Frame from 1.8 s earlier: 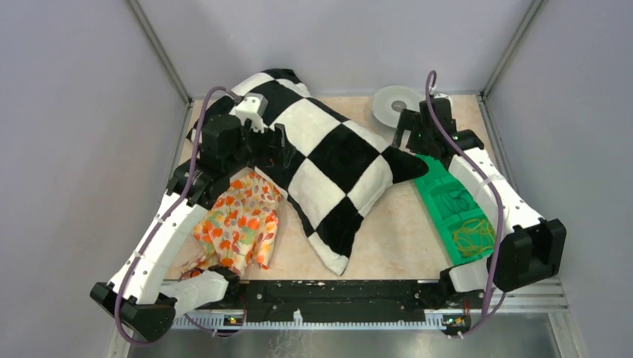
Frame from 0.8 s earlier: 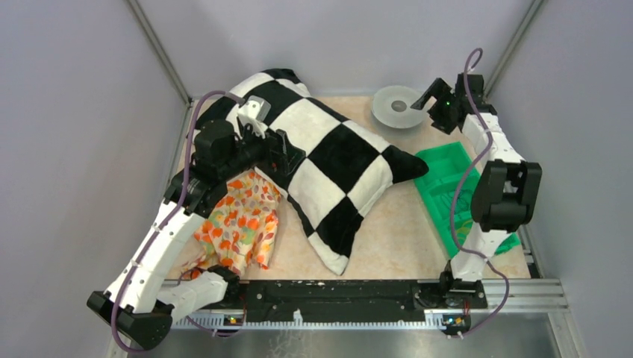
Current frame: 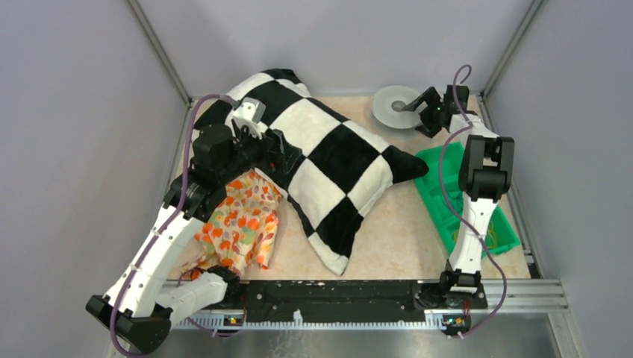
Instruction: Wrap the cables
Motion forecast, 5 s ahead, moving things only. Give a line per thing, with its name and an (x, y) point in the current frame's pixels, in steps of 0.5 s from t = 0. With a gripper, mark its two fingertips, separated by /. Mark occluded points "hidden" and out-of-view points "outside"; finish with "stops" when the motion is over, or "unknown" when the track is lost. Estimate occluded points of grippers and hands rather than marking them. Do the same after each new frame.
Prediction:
grey cable spool: (399, 107) (397, 109) (401, 106) (407, 100) (425, 118) (431, 167) (410, 196) (394, 191) (391, 187) stops
robot's left gripper: (274, 141)/(301, 150) (273, 147)/(300, 153) (273, 148)/(299, 153) (281, 151)/(307, 155) (291, 152)/(315, 158) (294, 143)/(319, 145) (291, 149)/(313, 153) (288, 157)/(311, 163) (298, 170)/(320, 179) (307, 176)/(328, 186) (326, 175)/(347, 189)
robot's right gripper: (402, 110)/(415, 128) (399, 102)/(406, 121) (401, 107)/(401, 108) (419, 88)/(419, 88) (432, 125)/(433, 125) (425, 169)/(425, 169) (403, 191)/(404, 191) (392, 188)/(392, 188) (361, 164)/(383, 178) (362, 159)/(384, 173) (392, 146)/(418, 158)

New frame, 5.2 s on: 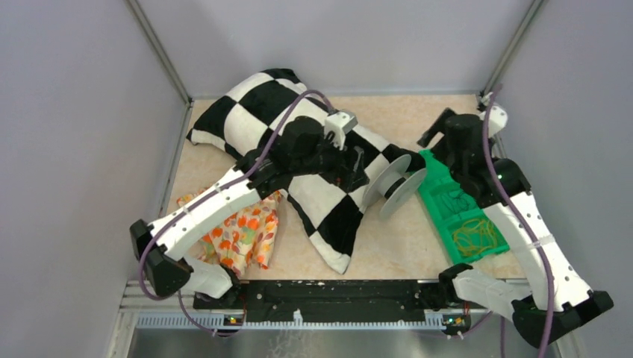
grey cable spool: (394, 186) (394, 186) (394, 186) (399, 192) (387, 190) (348, 172) (359, 189) (363, 189) (360, 188) (355, 188) (349, 186)
black and white checkered pillow: (308, 156) (308, 156) (308, 156) (308, 156) (308, 156) (271, 144) (260, 143) stops
robot's left gripper: (345, 164)/(367, 180) (376, 162)/(394, 174) (389, 164)/(400, 173) (398, 170)/(398, 170) (382, 169)/(382, 169) (338, 151)/(338, 151) (353, 167)/(353, 167) (365, 171)/(365, 171) (360, 167)/(360, 167) (356, 166)/(356, 166) (347, 160)/(352, 165)
robot's right gripper: (427, 134)/(452, 150) (457, 151)/(481, 173) (457, 152)/(481, 174) (462, 154)/(485, 176) (459, 183)/(474, 197) (453, 179)/(468, 193) (456, 185)/(467, 195) (447, 196)/(459, 206) (442, 198)/(454, 204) (449, 198)/(452, 199) (453, 189)/(453, 189)

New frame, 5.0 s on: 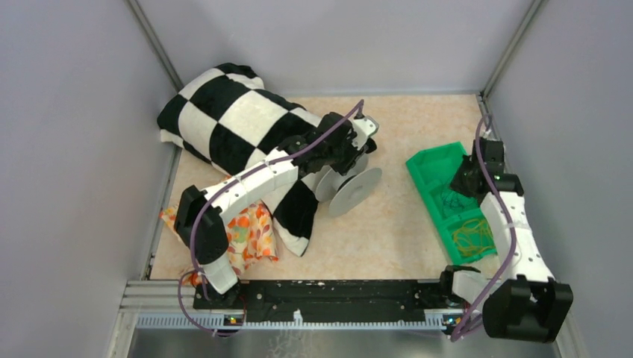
thin blue cable: (454, 199) (440, 168) (400, 167) (393, 164) (391, 168) (391, 163) (396, 153) (393, 131) (379, 113) (367, 116) (371, 139)
robot's left gripper: (346, 158)/(354, 166) (348, 150)/(361, 164) (340, 148)/(359, 166) (348, 129)/(371, 147) (362, 138)/(385, 149) (380, 147)/(394, 152) (388, 136)/(388, 136) (396, 107)/(396, 107) (375, 83)/(375, 83) (353, 63)/(353, 63) (395, 88)/(395, 88)
robot's right gripper: (454, 186)/(454, 186) (447, 145)/(447, 145) (401, 141)/(401, 141) (398, 141)/(398, 141) (398, 141)/(398, 141) (400, 139)/(401, 139) (417, 137)/(418, 137) (405, 146)/(416, 149) (410, 162)/(426, 168) (436, 165)/(449, 172) (436, 140)/(451, 147)

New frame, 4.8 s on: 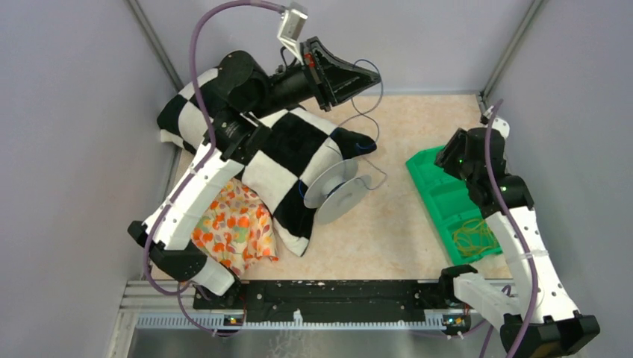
thin blue cable: (358, 143) (397, 131) (394, 140) (388, 143) (388, 139) (392, 139) (410, 146) (438, 151) (414, 170) (405, 209) (399, 205)
robot's left gripper: (379, 76)/(379, 76) (401, 95)/(401, 95) (401, 95)/(401, 95) (402, 92)/(402, 92) (402, 91)/(402, 91) (402, 91)/(402, 91) (412, 105)/(412, 105) (440, 123)/(440, 123) (422, 144)/(422, 144) (404, 130)/(422, 136) (361, 107)/(383, 120)
robot's right gripper: (439, 154)/(451, 160) (415, 132)/(435, 138) (395, 152)/(414, 156) (392, 160)/(408, 165) (392, 161)/(404, 165) (398, 163)/(400, 163) (453, 154)/(454, 155) (491, 157)/(491, 157) (472, 151)/(472, 151) (448, 158)/(448, 158) (409, 164)/(409, 164)

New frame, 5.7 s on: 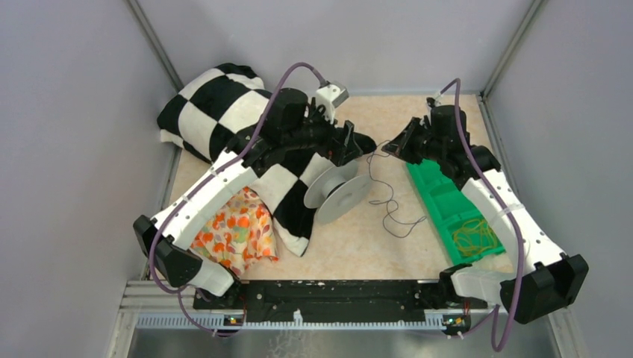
robot's left gripper: (341, 136)/(362, 153) (359, 150)/(374, 166) (366, 152)/(377, 164) (370, 157)/(370, 157) (356, 157)/(356, 157) (342, 156)/(342, 156) (341, 166)/(341, 166) (343, 170)/(343, 170) (346, 182)/(346, 182) (349, 177)/(349, 177) (337, 179)/(337, 179)
robot's right gripper: (383, 148)/(383, 148) (383, 148)/(383, 148) (383, 147)/(384, 147) (383, 148)/(383, 148) (374, 147)/(393, 156) (387, 146)/(410, 150) (370, 161)/(388, 160) (364, 158)/(374, 157) (386, 155)/(387, 155) (388, 162)/(394, 161) (368, 169)/(377, 166)

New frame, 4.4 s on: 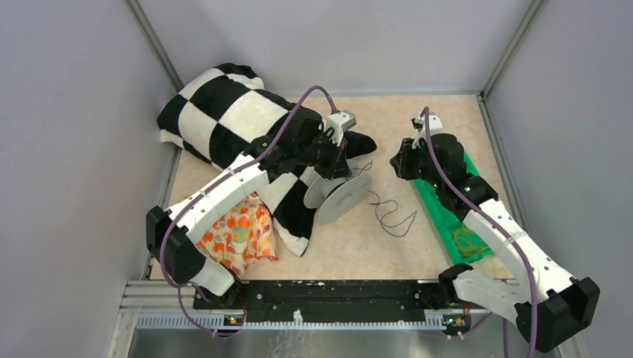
robot's left gripper: (351, 175)/(351, 175) (339, 179)/(339, 179) (330, 178)/(330, 178) (325, 180)/(325, 180) (323, 178)/(323, 178) (325, 178)/(325, 178) (327, 180)/(327, 180) (327, 181)/(327, 181) (327, 182)/(327, 182) (326, 180)/(326, 180) (308, 169)/(330, 181)
robot's right gripper: (391, 160)/(396, 159) (369, 168)/(377, 165) (362, 171)/(380, 156) (350, 174)/(364, 158) (345, 175)/(357, 157) (334, 178)/(345, 158) (334, 173)/(341, 162) (331, 177)/(340, 158) (334, 167)/(334, 167) stops

